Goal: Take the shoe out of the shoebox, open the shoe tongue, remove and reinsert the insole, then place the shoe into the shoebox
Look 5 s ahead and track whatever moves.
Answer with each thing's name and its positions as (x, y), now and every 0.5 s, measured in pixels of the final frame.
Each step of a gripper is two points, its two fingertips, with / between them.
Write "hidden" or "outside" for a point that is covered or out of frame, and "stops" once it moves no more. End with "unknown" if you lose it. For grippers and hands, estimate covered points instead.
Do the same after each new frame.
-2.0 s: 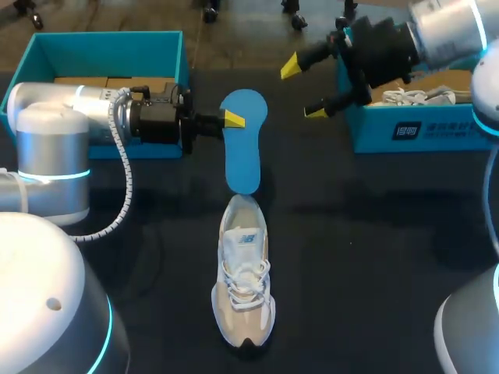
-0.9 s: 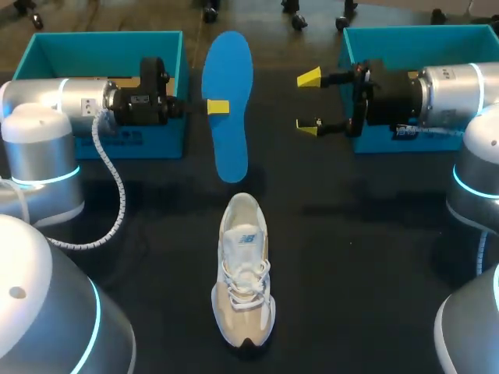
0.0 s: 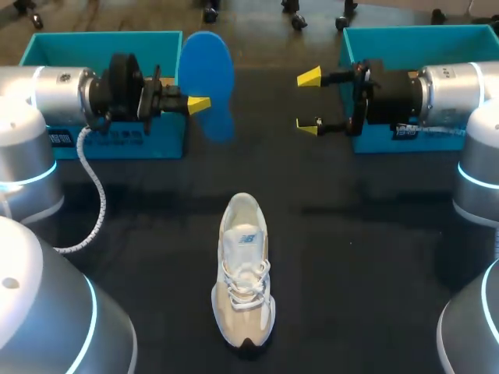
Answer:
black and blue insole: (207, 84) (220, 99) (234, 114) (245, 124) (249, 119) (249, 122) (247, 123) (244, 123) (242, 127) (243, 131) (244, 133)
robot's left gripper: (210, 98)/(210, 100) (229, 101)/(229, 104) (233, 108)/(233, 111) (242, 117)/(242, 119) (247, 115)/(246, 116) (249, 123)/(248, 123) (244, 124)/(243, 124) (242, 121)/(242, 122) (239, 120)/(239, 122) (241, 124)/(241, 126) (242, 125)/(242, 127)
robot's right gripper: (297, 85)/(297, 122) (297, 85)/(297, 122) (297, 84)/(297, 122) (295, 86)/(295, 122) (278, 109)/(277, 138) (263, 121)/(263, 144) (265, 129)/(264, 150) (267, 135)/(266, 156) (265, 139)/(263, 159) (259, 135)/(259, 156) (254, 139)/(255, 152)

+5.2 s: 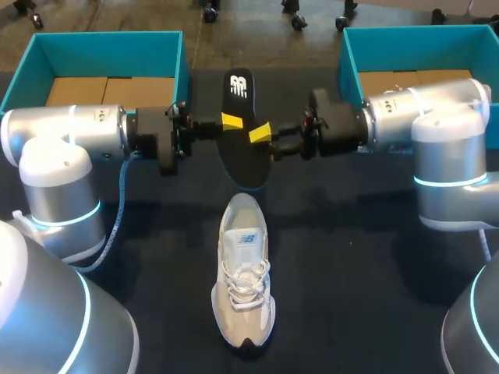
black and blue insole: (243, 133) (243, 133) (243, 133) (243, 133) (243, 133) (249, 134) (257, 134) (264, 132) (269, 132) (268, 138) (267, 144)
robot's left gripper: (242, 125)/(242, 127) (242, 125)/(242, 127) (242, 125)/(242, 126) (242, 125)/(242, 126) (242, 125)/(242, 126) (235, 120)/(235, 135) (225, 109)/(214, 144) (214, 113)/(198, 154) (213, 116)/(190, 158) (213, 148)/(194, 188) (212, 167)/(198, 201)
robot's right gripper: (250, 140)/(253, 153) (246, 139)/(249, 151) (244, 139)/(246, 149) (242, 139)/(244, 149) (242, 143)/(244, 150) (248, 145)/(248, 147) (254, 147)/(254, 148) (266, 142)/(266, 143) (271, 144)/(272, 145) (271, 161)/(272, 162) (268, 163)/(269, 163)

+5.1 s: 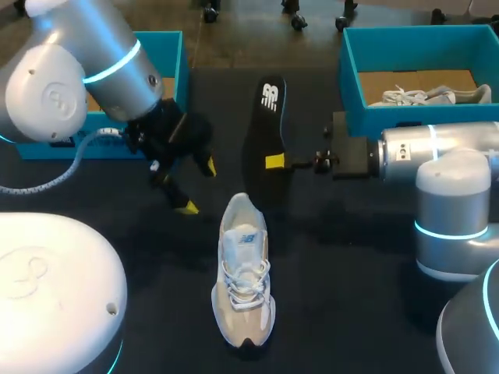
black and blue insole: (267, 146) (264, 146) (257, 148) (251, 150) (246, 148) (243, 149) (243, 151) (243, 155) (239, 158) (237, 165) (239, 172)
robot's left gripper: (210, 176)/(195, 210) (210, 179)/(195, 212) (212, 195)/(198, 228) (212, 200)/(198, 233) (213, 205)/(198, 238) stops
robot's right gripper: (266, 164)/(267, 164) (264, 164)/(264, 165) (255, 171)/(255, 171) (250, 166)/(251, 166) (247, 167)/(247, 167) (243, 169)/(243, 169) (244, 173)/(244, 173) (245, 176)/(245, 176) (238, 179)/(239, 178) (235, 187)/(236, 186) (239, 191)/(239, 190)

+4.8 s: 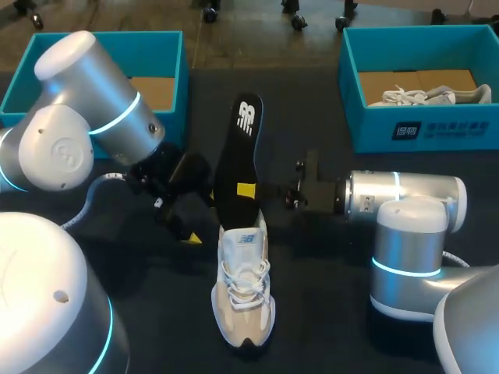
black and blue insole: (239, 169) (240, 176) (241, 184) (242, 192) (245, 205) (241, 207) (236, 206) (233, 206) (236, 206) (236, 206) (242, 220)
robot's right gripper: (237, 190)/(238, 189) (240, 196)/(240, 196) (243, 207)/(243, 206) (243, 209)/(244, 208) (247, 228)/(247, 227) (244, 232)/(244, 230) (237, 228)/(238, 224) (235, 226)/(236, 221) (235, 217)/(237, 213) (231, 205)/(231, 203) (238, 217)/(238, 217)

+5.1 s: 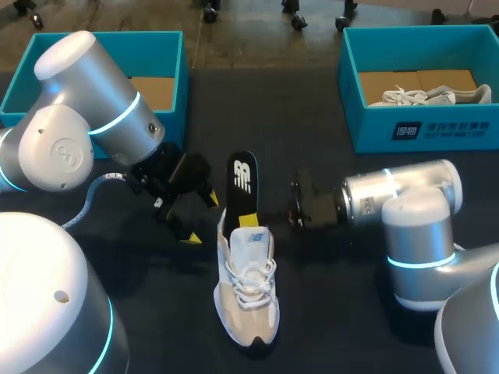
black and blue insole: (244, 224) (242, 228) (242, 229) (242, 234) (243, 245) (243, 247) (245, 252) (245, 259) (246, 260) (247, 266) (247, 268)
robot's right gripper: (240, 223)/(240, 222) (235, 231)/(236, 228) (229, 219)/(231, 215) (228, 209)/(228, 208) (231, 229)/(232, 229) (227, 223)/(230, 218) (233, 216)/(233, 216) (233, 232)/(234, 231) (229, 219)/(232, 215) (232, 224)/(232, 224) (227, 227)/(230, 224)

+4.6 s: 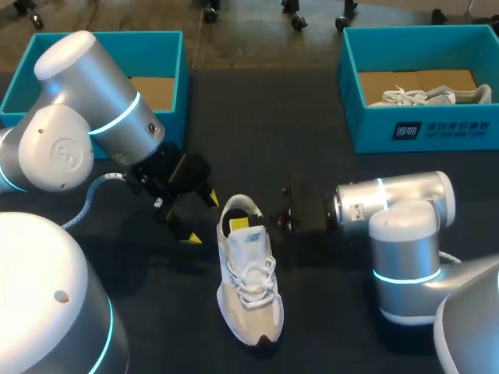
robot's left gripper: (213, 208)/(198, 242) (213, 208)/(198, 242) (213, 208)/(198, 242) (201, 200)/(185, 232) (176, 190)/(163, 220) (146, 167)/(129, 194) (147, 163)/(129, 189) (138, 154)/(114, 180) (112, 123)/(76, 143) (100, 116)/(62, 136) (95, 99)/(57, 119)
robot's right gripper: (232, 227)/(232, 227) (226, 224)/(230, 221) (226, 217)/(230, 213) (234, 202)/(238, 199) (253, 175)/(257, 176) (266, 149)/(273, 151) (259, 136)/(260, 136) (256, 140)/(256, 140) (251, 166)/(251, 166) (244, 180)/(244, 180) (247, 202)/(247, 202)

